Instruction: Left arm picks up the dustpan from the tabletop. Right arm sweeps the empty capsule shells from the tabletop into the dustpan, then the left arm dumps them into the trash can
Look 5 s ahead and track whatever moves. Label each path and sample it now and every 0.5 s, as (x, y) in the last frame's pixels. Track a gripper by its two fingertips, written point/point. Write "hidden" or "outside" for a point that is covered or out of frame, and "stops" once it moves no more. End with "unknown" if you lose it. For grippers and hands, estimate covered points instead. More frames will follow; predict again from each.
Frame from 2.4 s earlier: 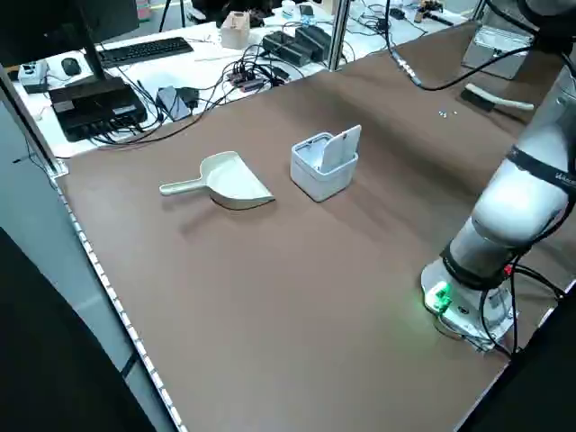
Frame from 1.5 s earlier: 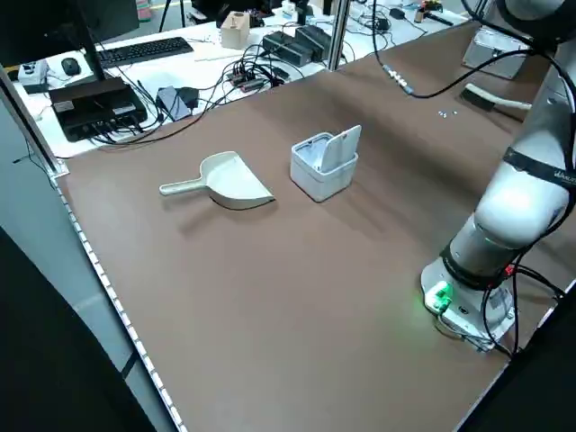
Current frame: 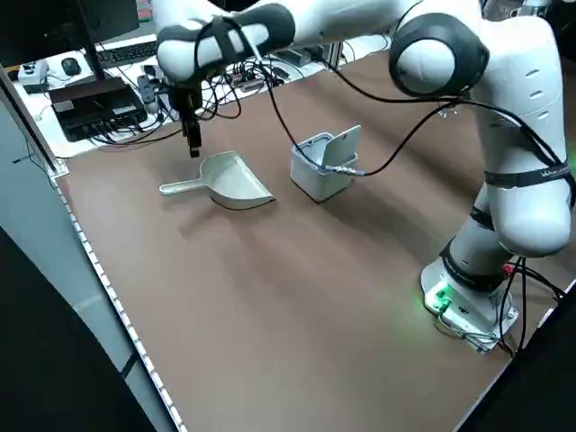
pale green dustpan: (226, 182) (226, 182) (226, 182) (226, 182) (226, 183) (226, 185) (226, 186) (230, 151) (234, 115) (252, 85) (297, 67)
left gripper: (195, 157)/(192, 142) (188, 179)/(185, 166) (185, 189)/(182, 175) (182, 198)/(180, 183) (181, 198)/(180, 185) (180, 197)/(179, 187) (179, 196)/(179, 188) (182, 158)/(182, 150) (185, 121)/(186, 112) (205, 90)/(207, 82) (260, 75)/(263, 68)
right gripper: (525, 66)/(527, 55) (520, 83)/(523, 73) (517, 96)/(520, 85) (513, 107)/(517, 97) (512, 108)/(516, 100) (512, 109)/(515, 101) stops

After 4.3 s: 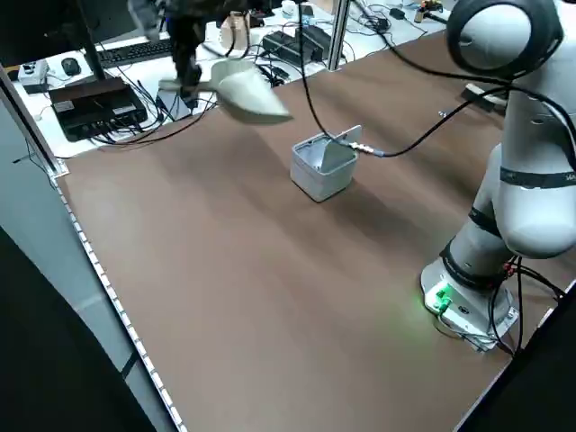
pale green dustpan: (237, 91) (282, 73) (325, 59) (355, 71) (385, 83) (414, 101) (429, 112) (432, 115) (434, 119) stops
hand brush with black bristles: (492, 99) (491, 99) (490, 99) (487, 90) (484, 81) (481, 76) (478, 79) (475, 89) (472, 100) (470, 105) (468, 109)
left gripper: (187, 95)/(188, 86) (242, 80)/(244, 73) (293, 69)/(297, 63) (326, 80)/(333, 79) (359, 91)/(368, 93) (388, 100)/(397, 99) (403, 105)/(411, 103) (405, 109)/(414, 106) (407, 112)/(416, 109) stops
right gripper: (511, 109)/(514, 103) (509, 108)/(512, 102) (507, 107)/(510, 100) (505, 97)/(507, 91) (502, 88)/(505, 82) (499, 83)/(502, 77) (496, 86)/(499, 80) (493, 96)/(495, 90) (489, 106)/(492, 99) (487, 111)/(490, 105) (486, 116)/(489, 110)

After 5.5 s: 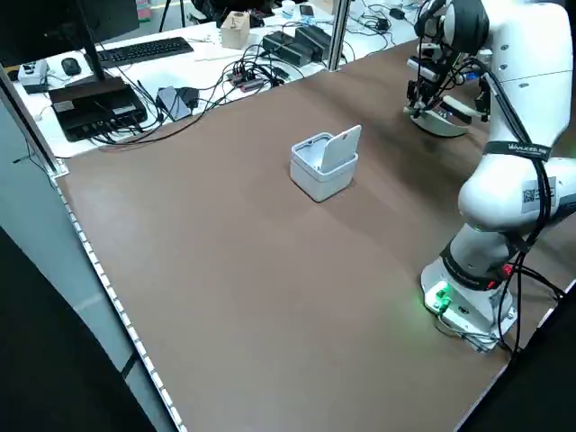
pale green dustpan: (436, 120) (436, 119) (435, 119) (435, 119) (435, 119) (435, 119) (433, 118) (432, 117) (425, 112) (420, 104) (415, 95)
hand brush with black bristles: (466, 112) (464, 114) (461, 116) (459, 117) (458, 117) (456, 118) (455, 116) (455, 114) (455, 109) (460, 98) (469, 83)
left gripper: (409, 113)/(418, 111) (409, 113)/(417, 110) (409, 113)/(417, 110) (409, 112)/(417, 110) (408, 112)/(417, 110) (408, 112)/(416, 110) (407, 112)/(415, 109) (405, 112)/(413, 108) (400, 109)/(407, 106) (396, 105)/(402, 101) (392, 100)/(397, 94)
right gripper: (484, 121)/(487, 115) (482, 124)/(484, 118) (479, 127)/(482, 120) (477, 128)/(480, 122) (476, 129)/(479, 123) (474, 130)/(477, 124) (473, 127)/(476, 121) (473, 123)/(475, 117) (475, 115)/(477, 108) (482, 102)/(484, 96) (490, 88)/(492, 82)

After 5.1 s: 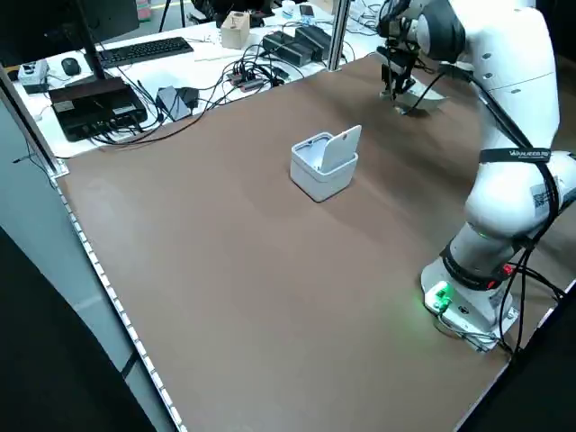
pale green dustpan: (414, 93) (401, 80) (387, 66) (374, 55) (362, 48) (349, 42) (337, 40) (326, 45) (314, 51) (305, 61) (295, 72)
hand brush with black bristles: (471, 79) (486, 79) (501, 78) (512, 78) (506, 82) (500, 87) (496, 90) (494, 92) stops
left gripper: (392, 99)/(396, 93) (373, 82)/(376, 75) (355, 66)/(356, 58) (337, 52)/(337, 44) (320, 51)/(320, 43) (303, 50)/(303, 42) (289, 50)/(288, 41) (277, 50)/(277, 41) (265, 50)/(266, 41) (256, 61)/(256, 52) (248, 77)/(248, 68)
right gripper: (492, 85)/(494, 78) (506, 84)/(508, 77) (519, 83)/(521, 76) (529, 83)/(531, 76) (525, 87)/(527, 80) (521, 90)/(523, 84) (517, 94)/(519, 88) (513, 99)/(515, 92) (509, 103)/(511, 96) stops

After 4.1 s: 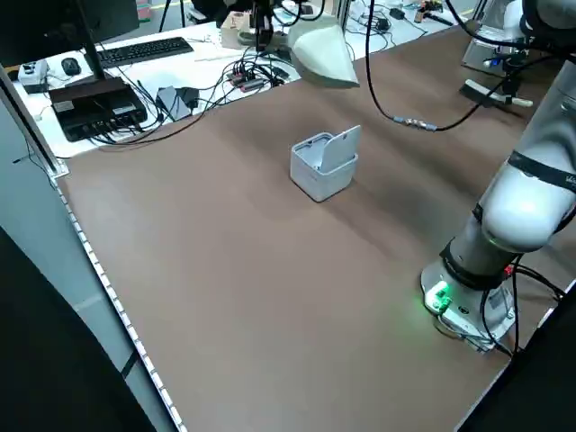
pale green dustpan: (311, 52) (302, 64) (293, 75) (288, 85) (287, 92) (285, 99) (293, 98) (301, 96) (308, 94) stops
left gripper: (262, 50)/(263, 41) (254, 66)/(254, 57) (245, 82)/(246, 73) (241, 90)/(241, 81) (240, 94)/(240, 85) (239, 97)/(239, 88) (253, 85)/(256, 77) (268, 73)/(273, 65) (278, 63)/(286, 57) (280, 60)/(288, 54) (273, 62)/(280, 56)

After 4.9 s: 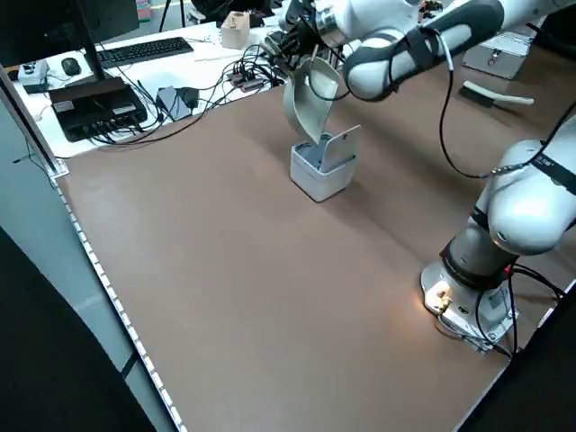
pale green dustpan: (307, 93) (300, 84) (293, 76) (277, 80) (259, 85) (244, 94) (237, 112) (233, 129) (229, 146) (227, 163) (226, 179)
left gripper: (275, 62)/(283, 56) (261, 62)/(266, 54) (247, 61)/(250, 52) (230, 73)/(232, 64) (213, 86)/(213, 77) (199, 101)/(198, 92) (194, 121)/(192, 112) (189, 139)/(188, 130) (185, 157)/(184, 148) (181, 175)/(180, 166) (180, 193)/(179, 184)

